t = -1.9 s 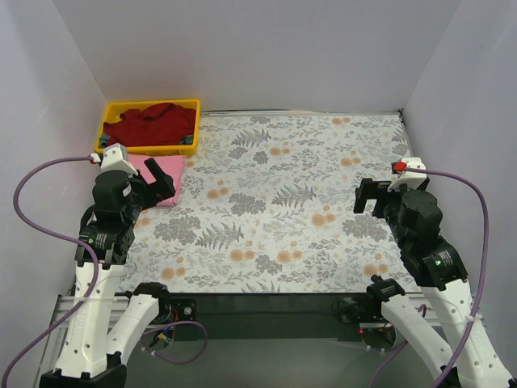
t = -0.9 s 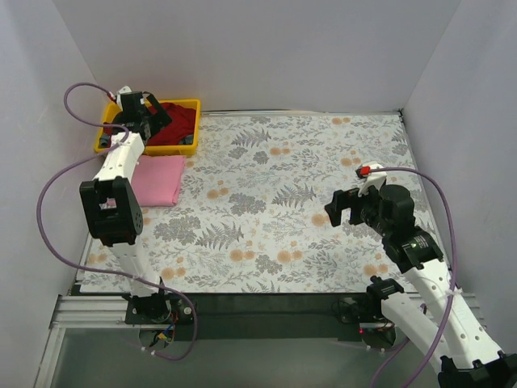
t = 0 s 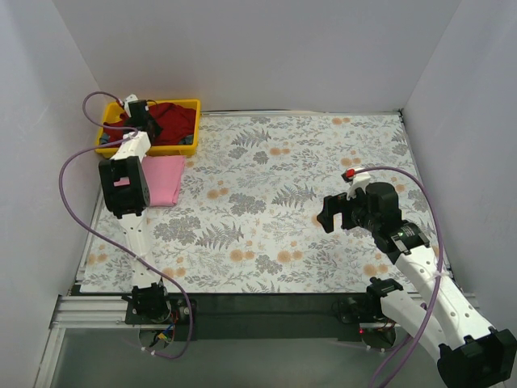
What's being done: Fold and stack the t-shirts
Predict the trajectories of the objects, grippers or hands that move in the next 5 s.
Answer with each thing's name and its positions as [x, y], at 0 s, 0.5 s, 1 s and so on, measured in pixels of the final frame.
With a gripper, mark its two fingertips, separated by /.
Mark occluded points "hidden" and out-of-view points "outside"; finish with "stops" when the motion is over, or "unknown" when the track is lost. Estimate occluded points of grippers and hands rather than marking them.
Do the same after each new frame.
red t-shirt: [151, 125] [160, 121] [201, 115] [290, 150] [281, 196] [281, 196] [281, 196] [283, 195] [302, 200] [309, 201] [309, 200]
robot's left gripper: [156, 130]/[156, 130] [149, 93]/[149, 93] [245, 77]/[245, 77] [264, 89]/[264, 89] [210, 181]/[225, 179] [208, 210]/[228, 204] [221, 218]/[230, 215] [213, 180]/[213, 180] [228, 188]/[243, 186] [246, 202]/[260, 200] [248, 194]/[255, 193]
robot's right gripper: [318, 215]/[342, 206] [318, 215]/[343, 206] [333, 203]/[361, 197] [345, 194]/[376, 190] [327, 204]/[354, 199] [332, 204]/[350, 206] [332, 209]/[338, 210] [357, 173]/[357, 173] [342, 150]/[359, 152] [326, 228]/[339, 228] [320, 240]/[331, 238]

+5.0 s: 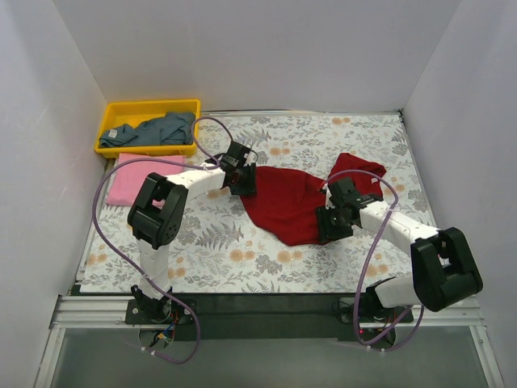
red t-shirt: [309, 200] [307, 198] [284, 199] [268, 201] [270, 202] [270, 202] [275, 190] [288, 161] [299, 141] [297, 158] [295, 174]
robot's left gripper: [248, 194]/[255, 193] [250, 186]/[253, 186] [235, 151]/[248, 151] [201, 173]/[223, 168] [200, 226]/[213, 223] [203, 231]/[213, 229] [212, 227]/[212, 227] [181, 190]/[181, 190] [194, 68]/[194, 68] [148, 48]/[148, 48] [142, 54]/[142, 54]
robot's right gripper: [320, 240]/[331, 239] [314, 243]/[314, 243] [236, 202]/[242, 198] [302, 223]/[313, 221] [315, 219]/[327, 218] [315, 219]/[327, 219] [317, 219]/[326, 219] [355, 181]/[355, 181] [384, 60]/[384, 60] [454, 69]/[454, 69] [481, 61]/[481, 61]

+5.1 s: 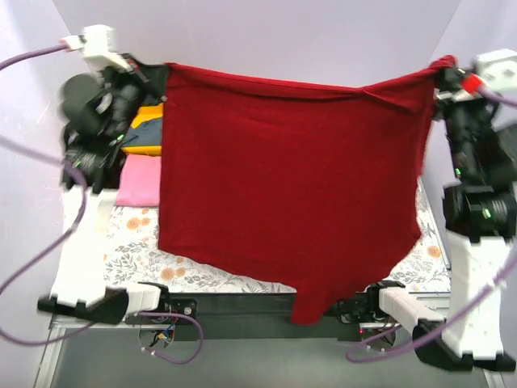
red t-shirt: [295, 178] [288, 205] [286, 197] [286, 197] [286, 199] [286, 201] [286, 205] [286, 205] [286, 206] [290, 207] [297, 209]
robot's left gripper: [168, 65]/[168, 65] [198, 137]/[198, 137] [202, 139]/[202, 139] [201, 138]/[201, 138] [201, 136]/[201, 136] [199, 145]/[199, 145] [198, 156]/[198, 156] [192, 170]/[205, 166] [198, 147]/[211, 142] [200, 177]/[212, 171] [193, 182]/[207, 176]
robot's right gripper: [441, 59]/[441, 59] [355, 117]/[355, 117] [346, 124]/[346, 124] [348, 129]/[348, 129] [350, 138]/[350, 138] [346, 167]/[346, 167] [347, 173]/[347, 173] [337, 185]/[348, 187] [351, 174]/[358, 177] [363, 182]/[371, 187] [364, 175]/[372, 180]

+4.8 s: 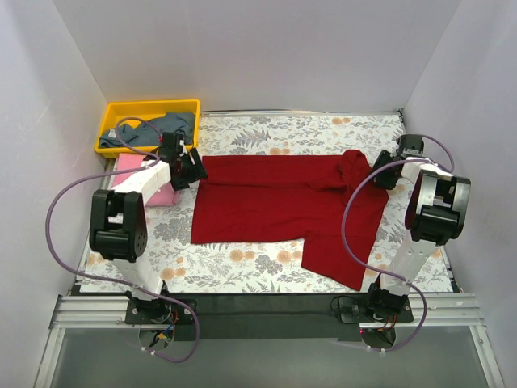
robot's left gripper: [191, 185]/[205, 179] [204, 187]/[215, 185] [201, 186]/[213, 185] [193, 182]/[200, 182] [189, 177]/[207, 174] [218, 183]/[237, 182] [254, 182]/[272, 182] [280, 192]/[297, 192] [264, 185]/[282, 186] [222, 162]/[239, 160] [210, 157]/[226, 156]
robot's right gripper: [367, 178]/[375, 183] [345, 172]/[354, 175] [347, 180]/[358, 185] [351, 192]/[361, 196] [355, 189]/[363, 192] [356, 199]/[361, 202] [359, 193]/[359, 193] [361, 164]/[361, 164] [359, 196]/[359, 196] [355, 158]/[363, 160] [344, 149]/[352, 149]

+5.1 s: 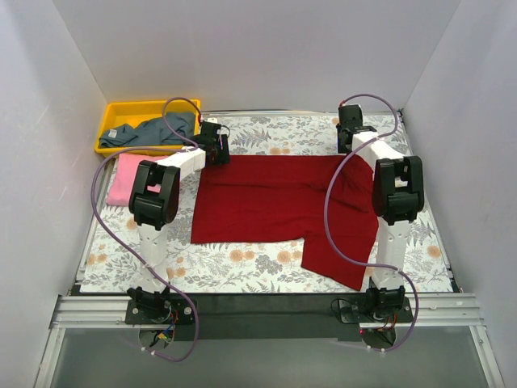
robot's right gripper: [346, 149]/[353, 149] [349, 151]/[353, 151] [360, 151]/[360, 151] [372, 154]/[372, 154] [366, 163]/[366, 163] [369, 160]/[372, 162] [367, 141]/[374, 143] [354, 150]/[359, 149] [366, 154]/[366, 154] [381, 152]/[381, 152] [376, 150]/[376, 150]

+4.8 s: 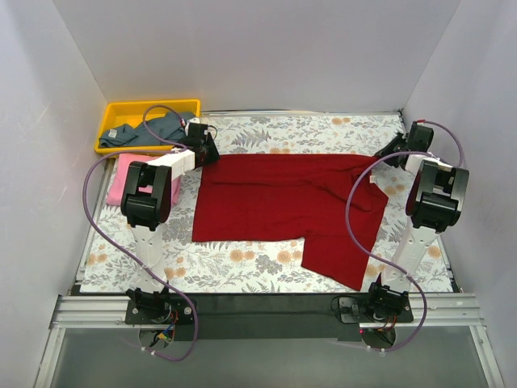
robot's left gripper: [206, 162]/[214, 159] [202, 162]/[211, 158] [202, 162]/[211, 158] [202, 162]/[210, 159] [198, 167]/[207, 163] [196, 168]/[206, 164] [196, 168]/[206, 164] [196, 168]/[206, 164] [195, 168]/[202, 165] stops
robot's right gripper: [378, 152]/[378, 153] [378, 147]/[381, 150] [373, 171]/[378, 173] [377, 188]/[379, 188] [389, 200]/[390, 201] [373, 169]/[376, 170] [363, 158]/[368, 160] [355, 156]/[358, 156] [366, 154]/[366, 154] [375, 150]/[380, 152] [363, 156]/[366, 157]

